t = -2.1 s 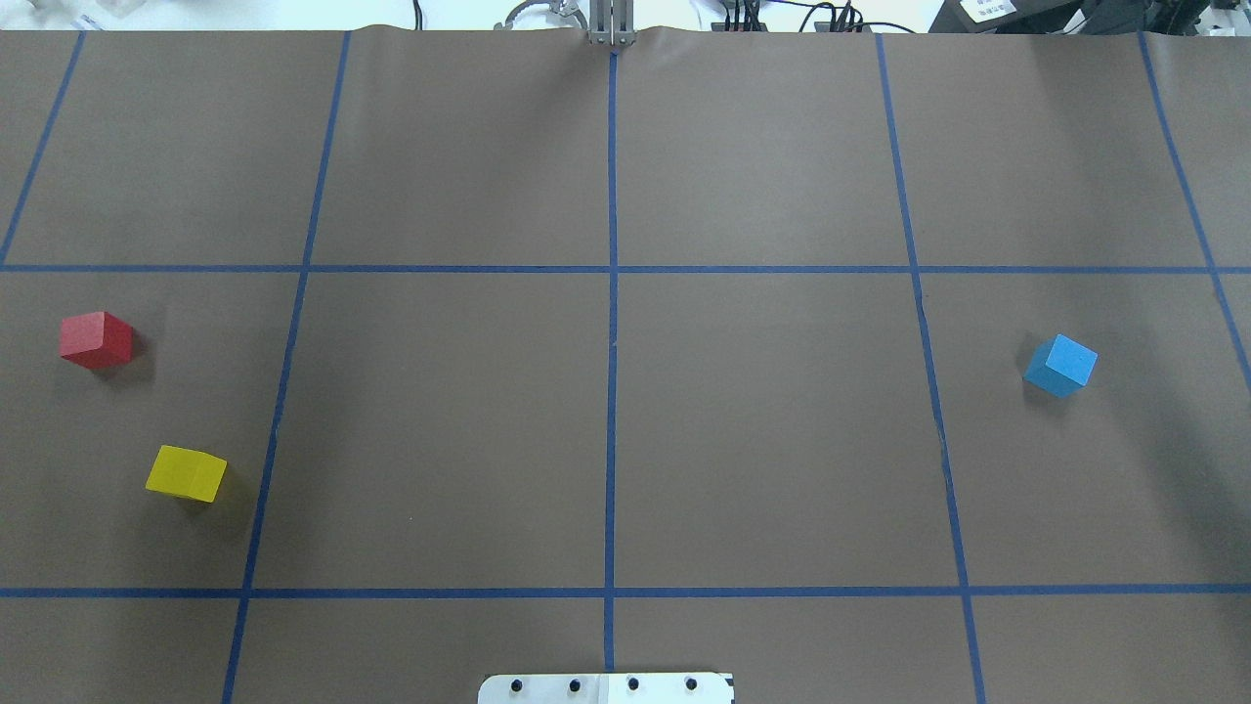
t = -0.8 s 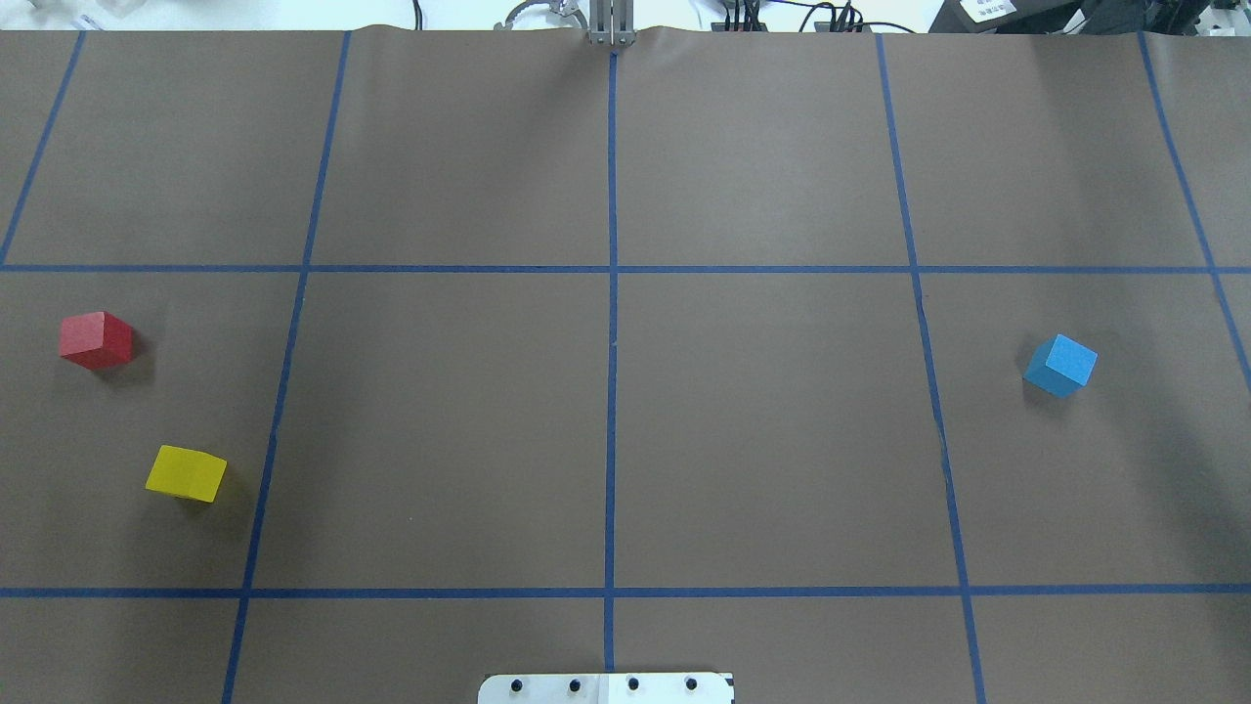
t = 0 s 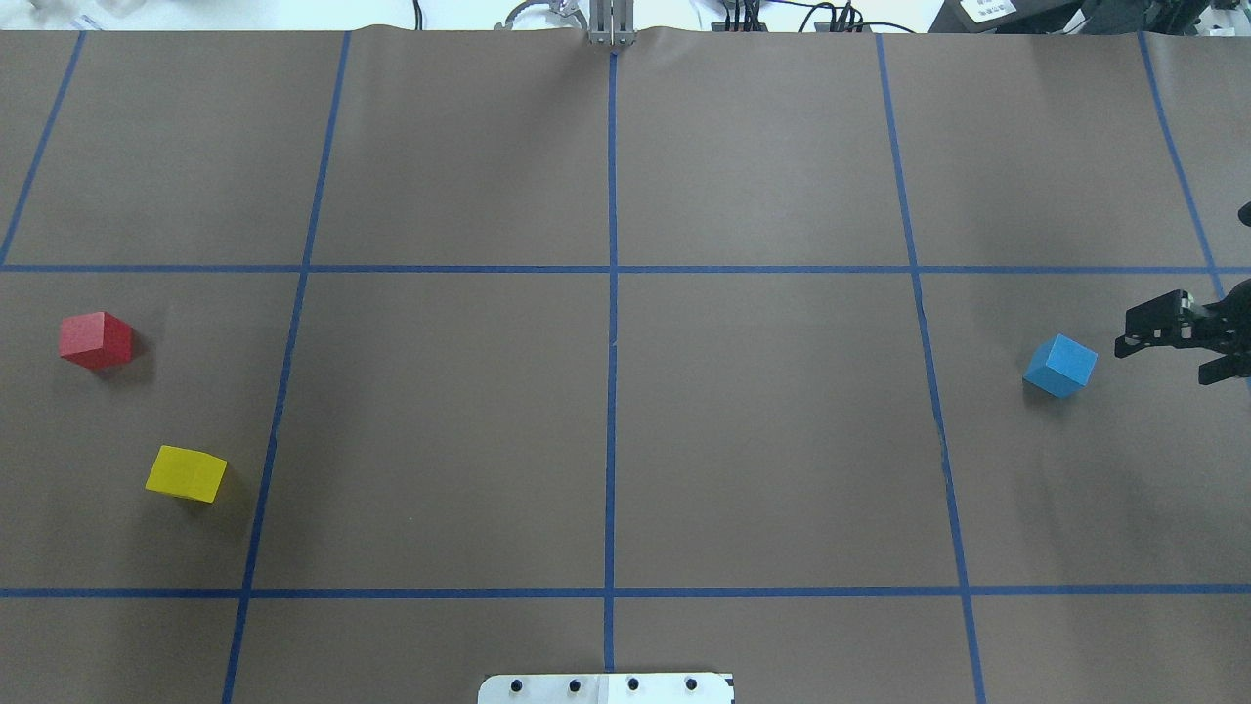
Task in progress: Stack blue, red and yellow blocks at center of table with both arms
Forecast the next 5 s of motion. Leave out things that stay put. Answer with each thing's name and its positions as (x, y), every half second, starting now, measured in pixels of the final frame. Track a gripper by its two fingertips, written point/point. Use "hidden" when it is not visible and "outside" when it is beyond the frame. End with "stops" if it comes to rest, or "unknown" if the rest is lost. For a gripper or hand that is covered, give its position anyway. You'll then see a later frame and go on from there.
blue block: (1061, 366) (1061, 366) (1061, 366) (1061, 366) (1061, 366) (1018, 334) (964, 307) (840, 320) (715, 333) (639, 338) (623, 334)
robot's right gripper: (1119, 351)/(1199, 375) (1050, 354)/(1126, 383) (1038, 352)/(1112, 380) (1031, 359)/(1100, 384) (1038, 366)/(1098, 387) (1031, 360)/(1073, 374) (931, 301)/(972, 315) (758, 317)/(800, 326) (651, 342)/(693, 349) (618, 345)/(660, 351) (598, 340)/(639, 342)

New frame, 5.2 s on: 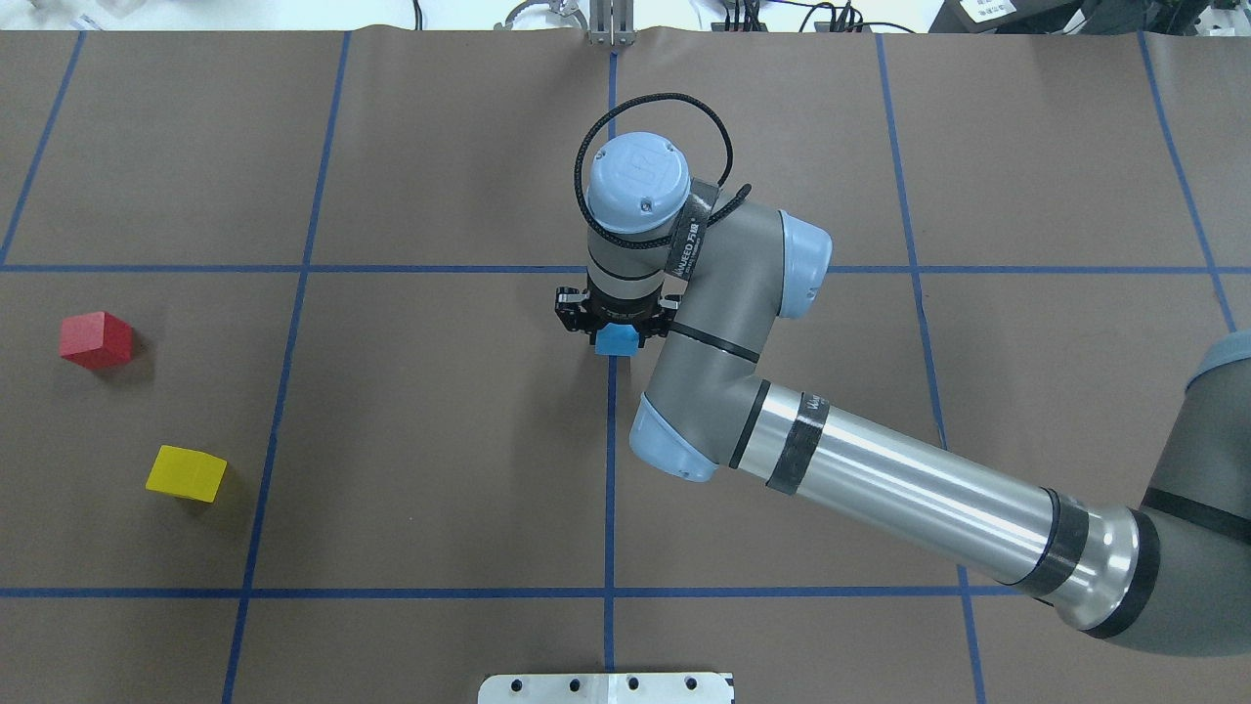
red block: (96, 340) (96, 340) (96, 340) (96, 340) (96, 340) (96, 340) (96, 340) (96, 340) (97, 340) (141, 325) (238, 291)
robot's left gripper: outside outside outside outside outside outside outside/(29, 324) (28, 340)/(103, 331) (58, 347)/(131, 340) (84, 348)/(126, 344) (153, 294)/(197, 291)
robot's right gripper: (597, 341)/(638, 344) (598, 349)/(639, 351) (596, 355)/(637, 356) (596, 357)/(636, 358) (582, 352)/(645, 351) (608, 315)/(682, 319) (732, 305)/(806, 314) (744, 304)/(818, 314) (750, 307)/(824, 316) (751, 308)/(825, 317) (785, 304)/(859, 313)

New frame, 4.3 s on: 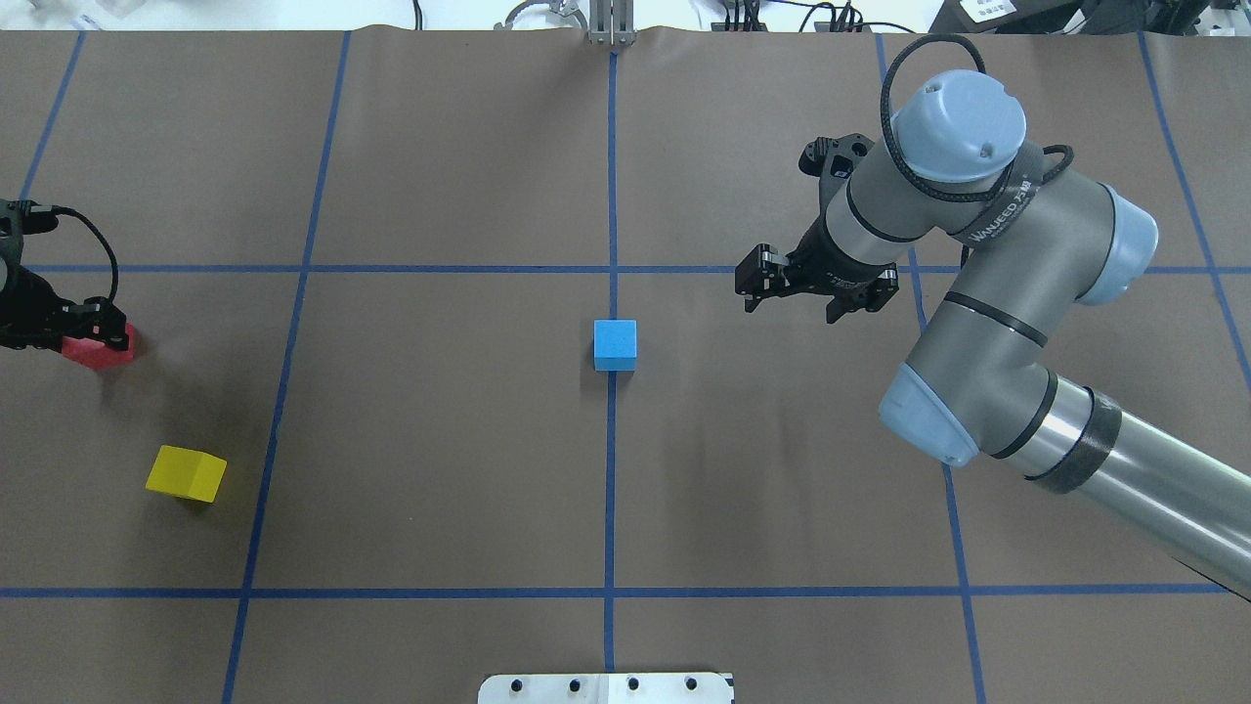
red block: (98, 340) (195, 306) (291, 273) (437, 285) (591, 305) (611, 313) (614, 331) stops
robot's left gripper: (66, 348)/(130, 342) (107, 330)/(149, 326) (252, 274)/(296, 272) (447, 318)/(494, 318) (568, 311)/(614, 310) (589, 322)/(633, 322) (594, 335)/(638, 337) stops
robot's right gripper: (750, 307)/(825, 317) (757, 305)/(832, 315) (847, 297)/(921, 302) (964, 286)/(1039, 287) (1013, 288)/(1088, 286) stops

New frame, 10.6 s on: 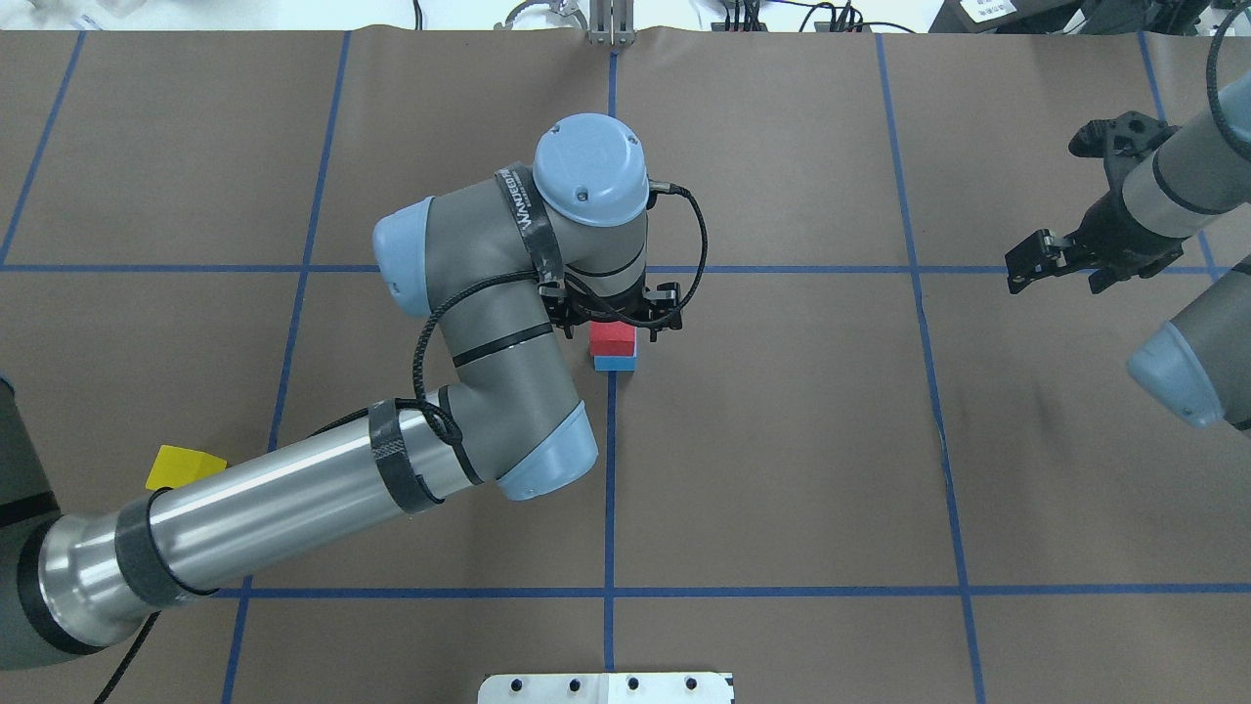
yellow block: (186, 473) (186, 473) (186, 473) (186, 473) (186, 473) (186, 473) (189, 473) (213, 473) (238, 473) (453, 367) (517, 341)
robot's left gripper: (573, 332)/(649, 336) (454, 349)/(536, 359) (246, 389)/(324, 408) (156, 429)/(230, 449) (147, 435)/(218, 458) (145, 442)/(216, 464) (151, 458)/(217, 476) (179, 482)/(220, 493) (290, 437)/(334, 445) (462, 351)/(512, 354) (569, 306)/(618, 308)

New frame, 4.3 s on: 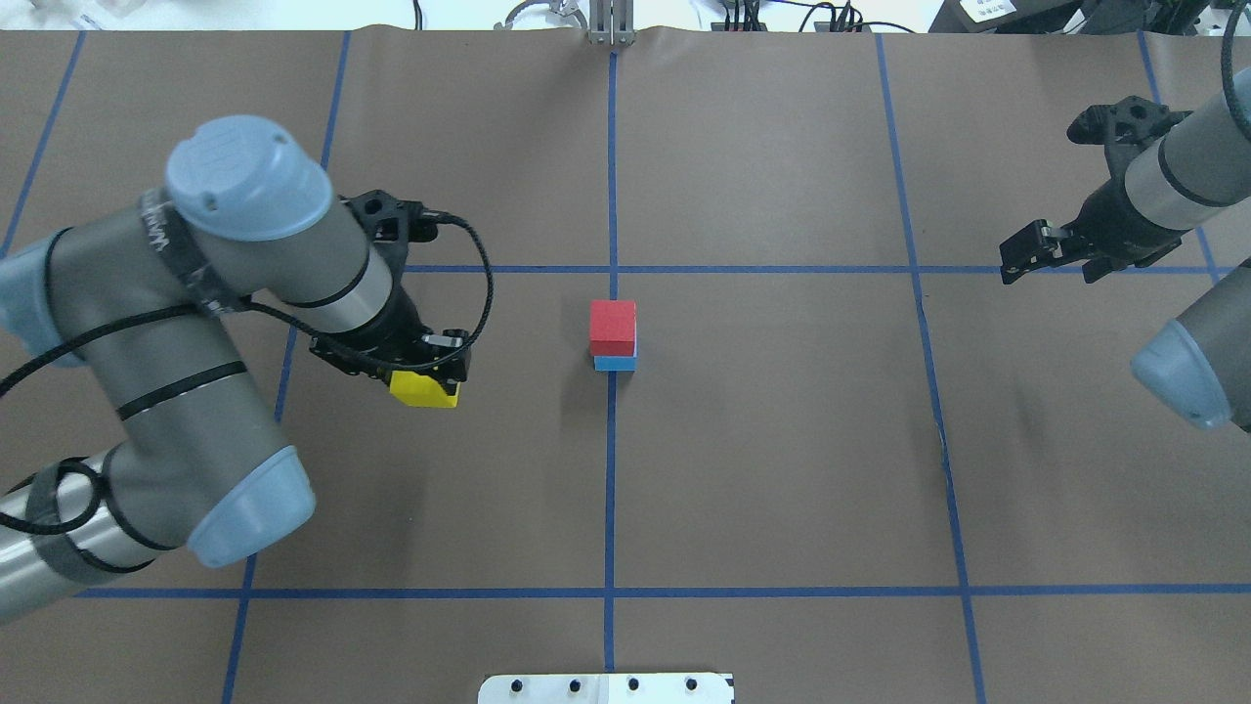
yellow block: (424, 379) (488, 353) (552, 326) (612, 302) stops
robot's left gripper: (401, 384)/(449, 388) (530, 317)/(580, 319) (582, 305)/(630, 307) (587, 308)/(635, 310) (591, 314)/(638, 316) (596, 320)/(642, 321) (594, 318)/(640, 319) (592, 315)/(638, 316) (591, 315)/(638, 316) (578, 312)/(652, 314) (567, 307)/(649, 309)

